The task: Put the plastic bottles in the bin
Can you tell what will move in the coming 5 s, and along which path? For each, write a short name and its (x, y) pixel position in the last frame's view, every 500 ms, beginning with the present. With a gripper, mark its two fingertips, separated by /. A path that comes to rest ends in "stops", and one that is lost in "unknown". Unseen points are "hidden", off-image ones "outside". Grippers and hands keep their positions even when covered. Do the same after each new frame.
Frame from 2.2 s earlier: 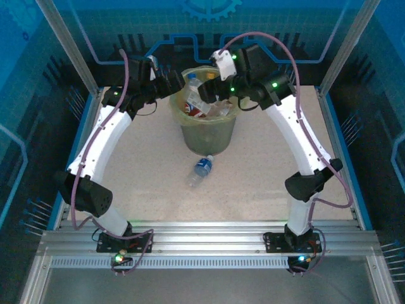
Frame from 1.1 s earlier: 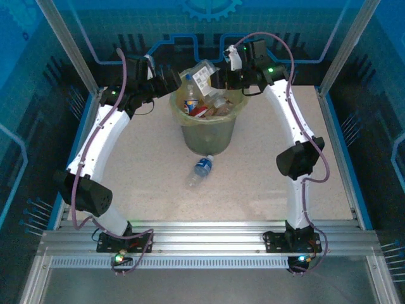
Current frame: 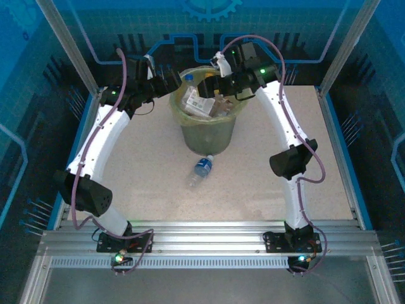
clear bottle with blue label: (199, 172) (199, 172) (199, 172) (199, 172) (199, 172) (209, 168) (232, 158) (256, 148) (233, 86) (227, 79) (225, 85)
robot's left gripper: (156, 90)/(176, 80) (148, 97)/(169, 87) (138, 123)/(158, 111) (137, 131)/(156, 118) (136, 133)/(155, 120) (136, 134)/(155, 122) (135, 134)/(154, 121) (134, 134)/(153, 121) (136, 134)/(154, 121) stops
robot's right gripper: (198, 94)/(212, 92) (213, 103)/(239, 96) (214, 159)/(239, 158) (197, 169)/(220, 172) (191, 171)/(214, 174) (196, 173)/(213, 175) (207, 177)/(219, 178) (248, 144)/(261, 146) (224, 85)/(237, 81) (215, 86)/(226, 81) (213, 91)/(228, 83)

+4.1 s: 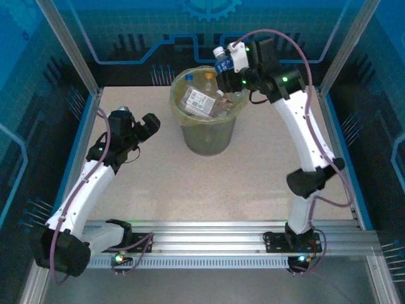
clear bottle with blue label: (228, 73) (226, 80) (224, 86) (223, 91) stops
robot's left gripper: (137, 134)/(154, 121) (138, 135)/(155, 121) (138, 135)/(155, 121) (138, 135)/(155, 121) (132, 132)/(150, 120) (121, 142)/(143, 133) (122, 147)/(145, 143) (123, 146)/(146, 144) (124, 148)/(145, 145) (130, 141)/(150, 139) (130, 142)/(150, 141)
robot's right gripper: (219, 81)/(232, 76) (215, 86)/(226, 81) (212, 90)/(229, 81) (213, 88)/(229, 80) (238, 92)/(264, 84) (269, 130)/(297, 127) (277, 150)/(302, 151) (276, 154)/(300, 155) (269, 149)/(292, 148) (262, 145)/(283, 142) (259, 144)/(280, 140)

